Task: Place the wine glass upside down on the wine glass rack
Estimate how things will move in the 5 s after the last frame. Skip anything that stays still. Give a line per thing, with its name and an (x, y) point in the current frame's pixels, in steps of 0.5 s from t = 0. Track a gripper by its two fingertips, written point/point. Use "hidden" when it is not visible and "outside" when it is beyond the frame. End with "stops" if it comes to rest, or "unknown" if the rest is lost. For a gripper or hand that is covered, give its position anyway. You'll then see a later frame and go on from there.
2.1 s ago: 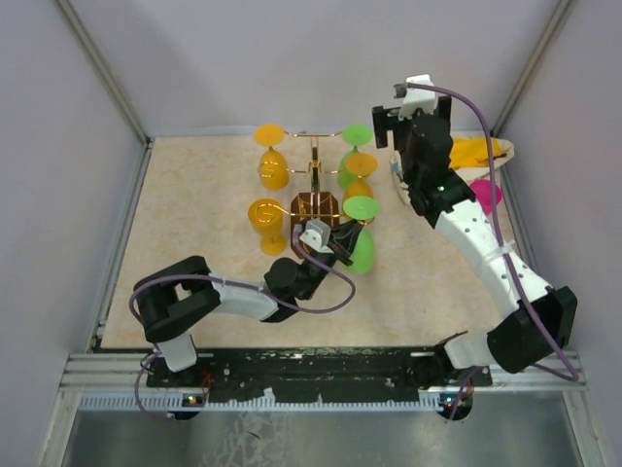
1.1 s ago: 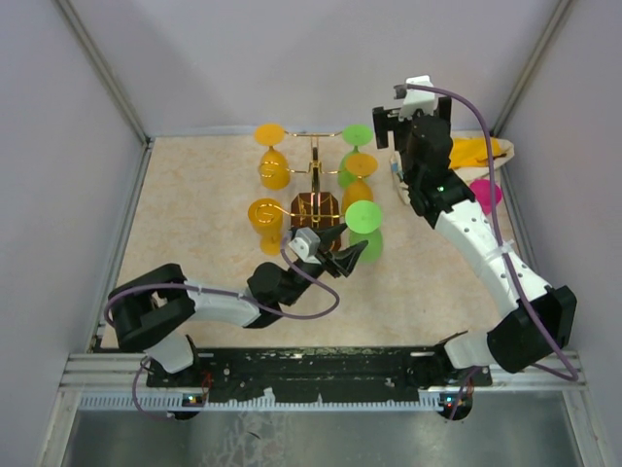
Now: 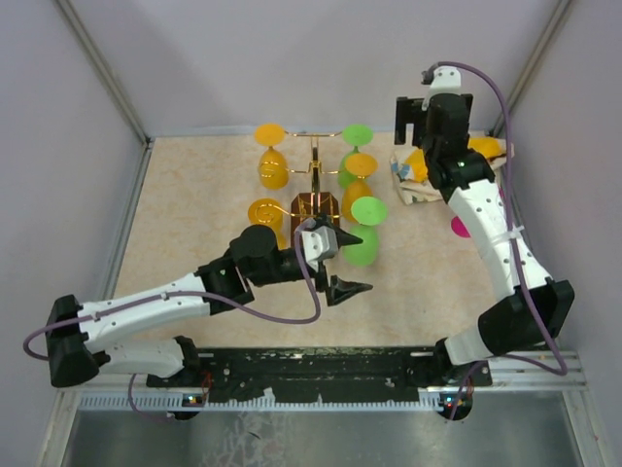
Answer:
orange wine glass: (268, 225) (268, 225) (268, 225) (268, 225) (268, 225) (266, 226) (228, 202) (203, 125) (244, 117) (271, 119) (266, 119)
robot's left gripper: (363, 242)/(372, 284) (293, 147)/(324, 166) (217, 169)/(253, 165) (217, 209)/(250, 203) (233, 214)/(255, 211) (245, 215)/(245, 215) (209, 198)/(209, 198) (182, 119)/(182, 119) (223, 115)/(223, 115) (248, 124)/(248, 124) (248, 127)/(248, 127)
robot's right gripper: (405, 123)/(447, 121) (395, 111)/(436, 108) (395, 119)/(435, 115) (394, 119)/(434, 115) (394, 119)/(434, 116) (394, 119)/(434, 115) (388, 121)/(428, 117) (367, 118)/(403, 115) (333, 84)/(360, 92) (291, 94)/(313, 107) (272, 96)/(291, 107)

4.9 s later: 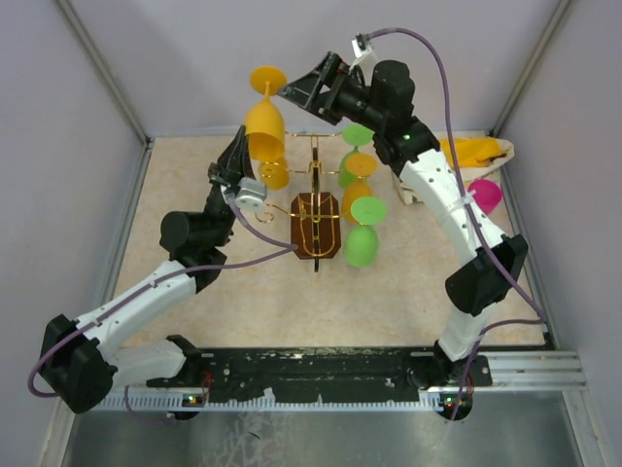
orange wine glass: (265, 119) (267, 122) (269, 123) (270, 121) (266, 125) (266, 125) (272, 129) (275, 126) (281, 125) (281, 126) (297, 129)
robot's left gripper: (248, 127)/(248, 127) (250, 130)/(250, 130) (251, 131)/(251, 131) (256, 131)/(256, 131) (250, 135)/(250, 135) (251, 139)/(251, 139) (257, 140)/(257, 140) (262, 142)/(262, 142) (268, 141)/(268, 141) (267, 141)/(283, 148) (239, 146)/(278, 165)
robot's right gripper: (277, 92)/(297, 103) (262, 100)/(277, 110) (259, 100)/(269, 107) (264, 99)/(269, 103) (266, 104)/(268, 105) (263, 103)/(267, 106) (260, 105)/(265, 108) (265, 101)/(267, 102) (268, 101)/(272, 104) (269, 100)/(270, 100) (277, 92)/(278, 92)

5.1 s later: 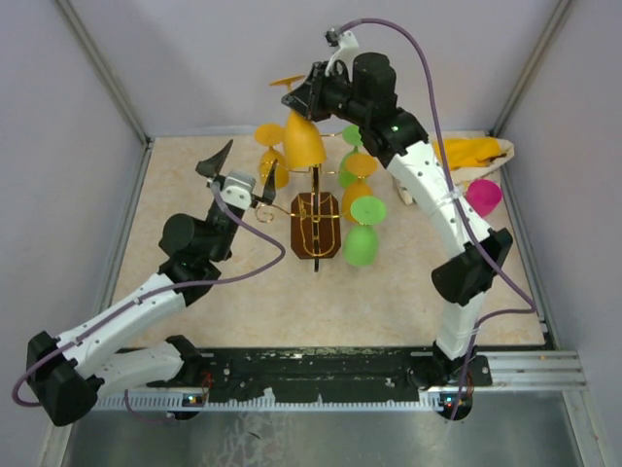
orange wine glass: (301, 129) (323, 158) (328, 210) (323, 237) (307, 238) (299, 245) (297, 245) (295, 245) (288, 244) (286, 245) (283, 242)
robot's left gripper: (236, 141)/(276, 159) (227, 111)/(272, 123) (227, 113)/(268, 127) (232, 120)/(269, 134) (226, 123)/(260, 137) (218, 124)/(252, 137) stops
robot's right gripper: (284, 100)/(285, 99) (303, 121)/(304, 120) (307, 180)/(308, 179) (307, 211)/(308, 210) (293, 207)/(294, 206) (287, 219)/(289, 218) (288, 220)/(290, 219) (286, 220)/(288, 220) (278, 221)/(280, 220) (273, 224)/(276, 222) (269, 220)/(272, 218)

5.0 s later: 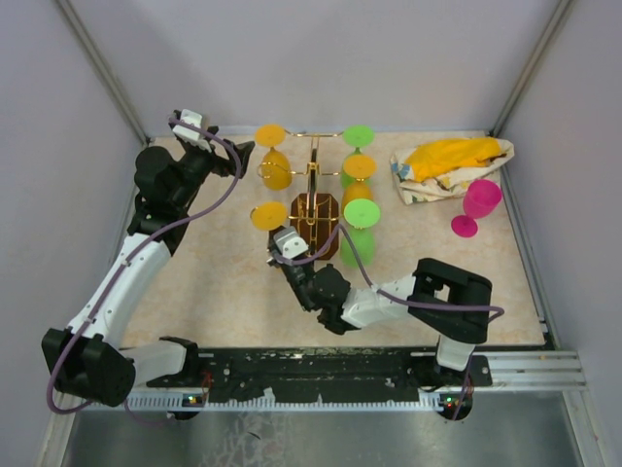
green wine glass: (359, 235) (358, 236) (358, 236) (358, 236) (358, 237) (356, 241) (351, 246) stops
orange wine glass: (283, 241) (286, 236) (284, 236) (278, 238) (273, 237) (266, 239) (259, 239) (253, 236) (247, 237) (253, 241) (258, 241)
robot's right gripper: (268, 220)/(272, 218) (275, 214)/(279, 212) (272, 214)/(276, 213) (266, 216)/(269, 214) (260, 216)/(264, 214) (252, 221)/(257, 218) (249, 221)/(255, 218) (245, 223)/(253, 218) (239, 227)/(246, 221) (243, 233)/(251, 227) (254, 234)/(262, 229)

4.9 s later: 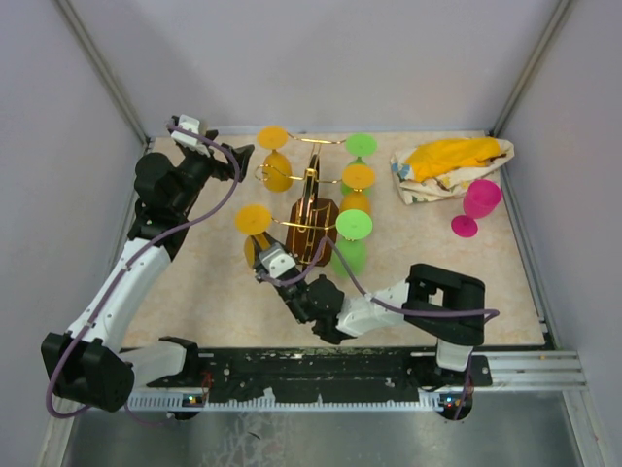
pink wine glass: (477, 206) (477, 206) (477, 206) (477, 206) (477, 206) (477, 206) (477, 206) (477, 206) (475, 206) (480, 190) (434, 132)
robot's left gripper: (218, 132)/(251, 144) (216, 132)/(250, 144) (207, 115)/(243, 124) (212, 117)/(247, 124) (211, 116)/(246, 123) (210, 114)/(245, 122) (211, 117)/(246, 124) (210, 117)/(245, 124) (214, 118)/(248, 125) (217, 105)/(251, 110) (220, 102)/(249, 92)
robot's right gripper: (252, 234)/(260, 229) (266, 250)/(283, 238) (314, 215)/(355, 206) (415, 150)/(455, 159) (436, 154)/(471, 163) (491, 177)/(521, 191) (505, 184)/(533, 198) (490, 193)/(513, 205) (498, 201)/(502, 203) (501, 196)/(502, 197) (472, 112)/(473, 112)

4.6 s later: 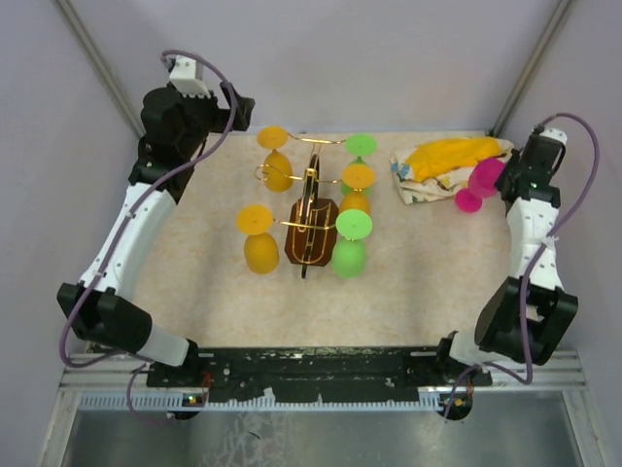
pink wine glass: (482, 184) (416, 112) (330, 98) (270, 119) (251, 120) (241, 126) (243, 122) (248, 121) (237, 119) (214, 123) (205, 149)
robot's left gripper: (216, 99)/(250, 100) (222, 102)/(247, 87) (236, 119)/(239, 90) (236, 117)/(230, 90) (239, 116)/(233, 94) (239, 115)/(235, 99) (234, 105)/(233, 101) (242, 98)/(242, 96) (225, 93)/(225, 92) (189, 85)/(189, 84) (192, 122)/(194, 122)
robot's right gripper: (505, 181)/(505, 181) (451, 99)/(452, 99) (352, 95)/(352, 95) (293, 117)/(293, 116) (272, 119)/(273, 119) (263, 125)/(263, 125) (263, 124)/(264, 123) (265, 128)/(268, 125) (265, 133)/(281, 121) (269, 143)/(296, 122) (292, 111)/(327, 93)

